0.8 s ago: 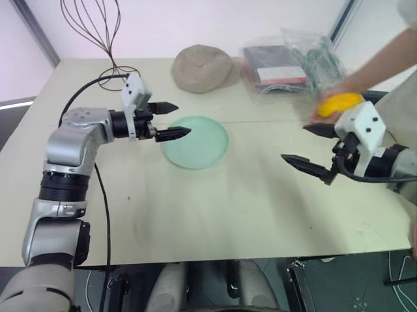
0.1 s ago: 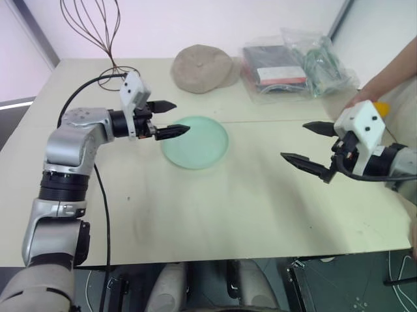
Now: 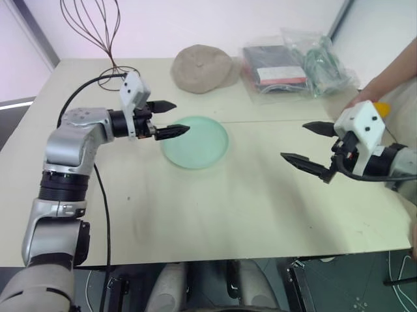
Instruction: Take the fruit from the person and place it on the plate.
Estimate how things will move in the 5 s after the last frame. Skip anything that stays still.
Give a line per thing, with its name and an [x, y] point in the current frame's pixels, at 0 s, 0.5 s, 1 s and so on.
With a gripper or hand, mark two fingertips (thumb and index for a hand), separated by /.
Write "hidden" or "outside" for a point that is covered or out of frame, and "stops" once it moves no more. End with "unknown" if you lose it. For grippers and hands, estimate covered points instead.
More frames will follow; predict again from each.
yellow mango: [367, 111] [369, 109] [242, 21] [220, 47] [220, 51] [215, 52] [212, 54] [212, 56] [208, 71] [202, 110] [198, 136]
left gripper: [190, 127]/[177, 106] [188, 127]/[174, 105] [186, 126]/[171, 105] [184, 120]/[169, 100] [181, 115]/[164, 96] [175, 119]/[159, 99] [171, 121]/[155, 99] [170, 121]/[153, 99] [167, 125]/[149, 103] [160, 135]/[143, 114] [156, 142]/[139, 120]
right gripper: [280, 153]/[302, 125] [280, 155]/[302, 127] [281, 151]/[303, 123] [272, 125]/[298, 99] [235, 74]/[263, 64] [210, 67]/[236, 61] [197, 67]/[222, 61] [199, 68]/[218, 62] [199, 82]/[215, 75] [194, 122]/[209, 109] [191, 148]/[205, 132]
person's hand: [345, 108]/[343, 119] [356, 100]/[338, 118] [226, 14]/[225, 30] [204, 25]/[202, 39] [205, 27]/[201, 40] [199, 29]/[196, 42] [198, 30]/[193, 42] [197, 32]/[192, 43] [226, 46]/[220, 56] [300, 89]/[290, 89] [345, 115]/[332, 108]

